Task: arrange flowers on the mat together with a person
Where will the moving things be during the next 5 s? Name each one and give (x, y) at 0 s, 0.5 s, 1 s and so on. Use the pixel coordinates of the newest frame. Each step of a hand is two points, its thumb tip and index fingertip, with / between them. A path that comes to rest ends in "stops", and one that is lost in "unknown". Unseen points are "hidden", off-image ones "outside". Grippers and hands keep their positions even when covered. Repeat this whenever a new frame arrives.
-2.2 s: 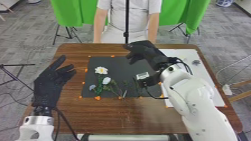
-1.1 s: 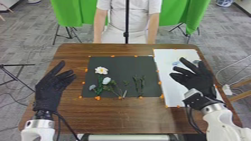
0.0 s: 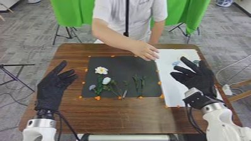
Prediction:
light blue flower: (176, 63) (154, 65) (136, 69) (125, 75) (119, 80) stops
right robot hand: (171, 73)/(175, 67) (171, 73)/(174, 68) (171, 74)/(174, 68) (172, 75)/(175, 69) (179, 77)/(181, 71) (193, 75)/(192, 70) (198, 68)/(195, 63) (198, 64)/(194, 61) (191, 65)/(191, 62) (190, 68)/(191, 64) (185, 64)/(183, 60)
human hand on the left: (155, 56)/(158, 52) (145, 60)/(146, 62) (133, 56)/(131, 61) (115, 39)/(113, 44) (103, 35)/(100, 39) outside outside outside outside outside outside

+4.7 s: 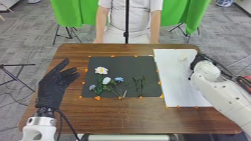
right robot hand: (191, 68)/(192, 64) (181, 62)/(178, 58) (161, 64)/(157, 60) (143, 74)/(140, 70) (141, 78)/(138, 74) (140, 78)/(135, 74) (141, 71)/(133, 67) (155, 62)/(152, 56) (159, 71)/(162, 65) (161, 73)/(164, 67) (162, 73)/(165, 67)
human hand on the left: outside outside outside outside outside outside outside outside outside (111, 42)/(108, 45) (157, 44)/(158, 49)

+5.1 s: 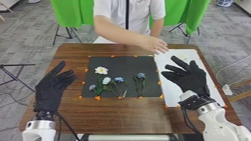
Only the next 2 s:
white carnation flower: (182, 58) (182, 58) (155, 83) (152, 84) (151, 84)
human hand on the left: (166, 45)/(168, 50) (181, 56)/(184, 59) (153, 78)/(152, 84) (130, 51)/(131, 57) (108, 42)/(106, 46)

